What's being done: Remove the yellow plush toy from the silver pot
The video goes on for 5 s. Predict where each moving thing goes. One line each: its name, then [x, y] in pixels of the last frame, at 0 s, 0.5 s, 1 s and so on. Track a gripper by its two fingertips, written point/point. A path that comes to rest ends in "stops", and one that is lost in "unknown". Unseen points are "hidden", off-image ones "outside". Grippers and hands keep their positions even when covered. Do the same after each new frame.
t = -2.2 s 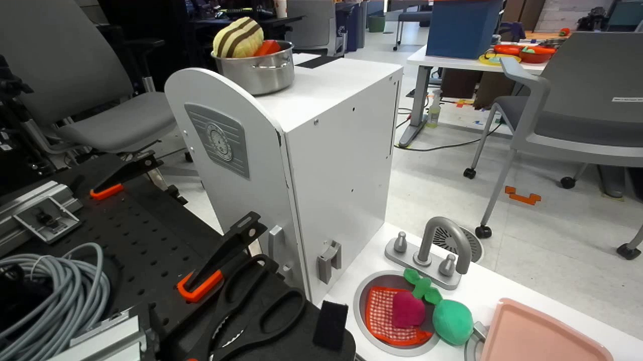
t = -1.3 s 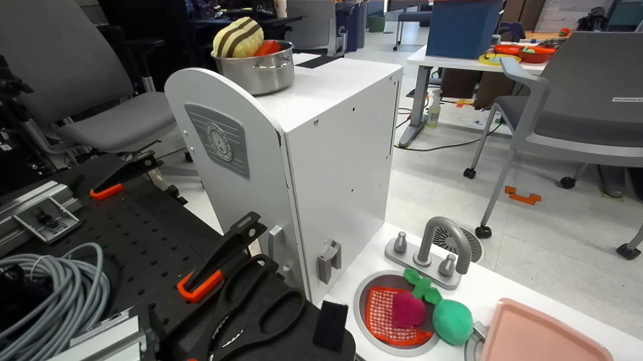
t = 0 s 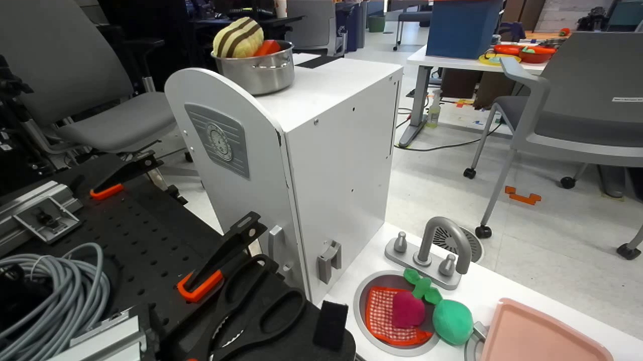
yellow plush toy with brown stripes: [238, 41] [238, 41] [238, 42] [239, 40] [251, 21] [263, 7] [280, 3] [299, 5] [356, 53] [409, 143] hidden
black robot gripper: [267, 8]/[221, 5] [257, 25]/[220, 21] [247, 39]/[223, 29] [239, 40]/[230, 31] [251, 18]/[241, 12] [256, 3]/[247, 0] outside outside outside outside outside

